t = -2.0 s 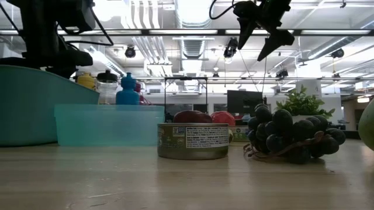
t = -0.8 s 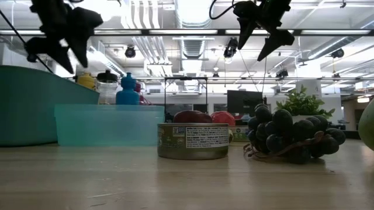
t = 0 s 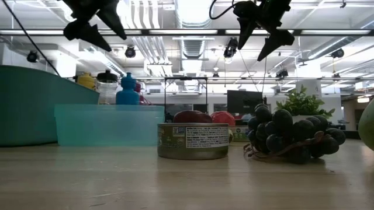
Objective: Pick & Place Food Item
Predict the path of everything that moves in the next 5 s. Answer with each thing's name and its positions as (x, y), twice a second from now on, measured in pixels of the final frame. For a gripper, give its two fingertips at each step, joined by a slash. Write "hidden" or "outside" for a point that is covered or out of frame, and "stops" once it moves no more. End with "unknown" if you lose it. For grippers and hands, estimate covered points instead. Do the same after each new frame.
robot's left gripper: (112, 50)/(127, 38) (137, 48)/(154, 37) (158, 61)/(178, 52) (169, 69)/(189, 60) (172, 79)/(193, 72) (172, 90)/(194, 82) (176, 90)/(198, 81) (176, 96)/(199, 82) (176, 99)/(195, 85) (178, 114)/(200, 102) (182, 123)/(205, 113)

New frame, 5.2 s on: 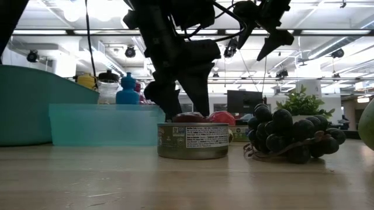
robot's left gripper: (182, 124)/(205, 115) (182, 125)/(205, 116) (178, 126)/(200, 119) (176, 127)/(198, 121) (177, 127)/(194, 122) (177, 127)/(193, 123) (177, 127)/(194, 122) (175, 128)/(196, 122) (168, 129)/(188, 126) (175, 124)/(192, 122) (181, 124)/(197, 123)

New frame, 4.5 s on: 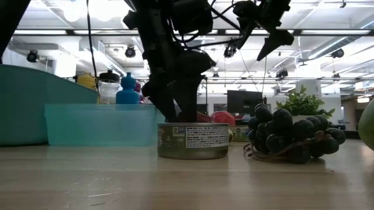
dark red sweet potato: (193, 124) (194, 124) (194, 124) (193, 124) (188, 108) (183, 88) (178, 69) (136, 62) (95, 55) (54, 57) (32, 65)
robot's left gripper: (175, 124)/(192, 122) (181, 124)/(197, 123) (180, 127)/(196, 126) (180, 129)/(190, 129) (180, 130)/(190, 129) (182, 114)/(192, 112) (167, 71)/(176, 67) (117, 55)/(127, 52) (74, 49)/(89, 48) (40, 55)/(59, 54) (8, 81)/(32, 81)

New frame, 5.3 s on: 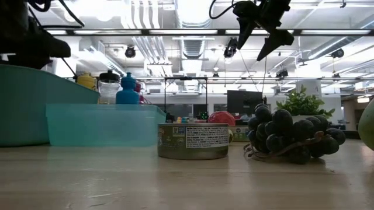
robot's left gripper: (1, 98)/(25, 99) outside/(23, 106) outside/(21, 112) outside/(22, 112) outside/(27, 112) outside/(30, 108) outside/(36, 104) (27, 94)/(56, 88) (57, 72)/(82, 60) (75, 65)/(104, 55) (126, 68)/(152, 57)

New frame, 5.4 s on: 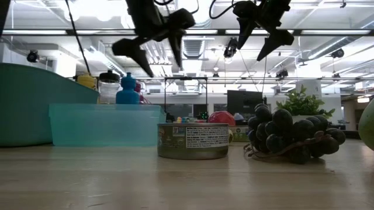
robot's left gripper: (153, 77)/(180, 67) (175, 78)/(201, 63) (188, 89)/(214, 75) (195, 112)/(223, 99) (196, 118)/(224, 104) (205, 124)/(233, 109) (204, 121)/(232, 106) (212, 108)/(239, 92) (217, 124)/(246, 108) (209, 120)/(239, 110) (200, 123)/(231, 115)

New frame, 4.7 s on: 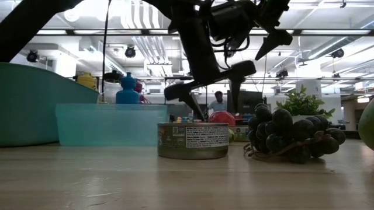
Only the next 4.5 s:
yellow corn cob: (222, 135) (222, 135) (222, 135) (222, 136) (223, 137) (223, 135) (223, 127) (223, 118) (219, 106) (201, 92)
robot's left gripper: (204, 121)/(235, 112) (199, 127)/(231, 120) (198, 135)/(230, 128) (188, 136)/(221, 132) (192, 136)/(218, 132) (202, 135)/(216, 132) (205, 134)/(215, 132) (209, 121)/(218, 119) (206, 105)/(215, 102) (186, 90)/(195, 89)

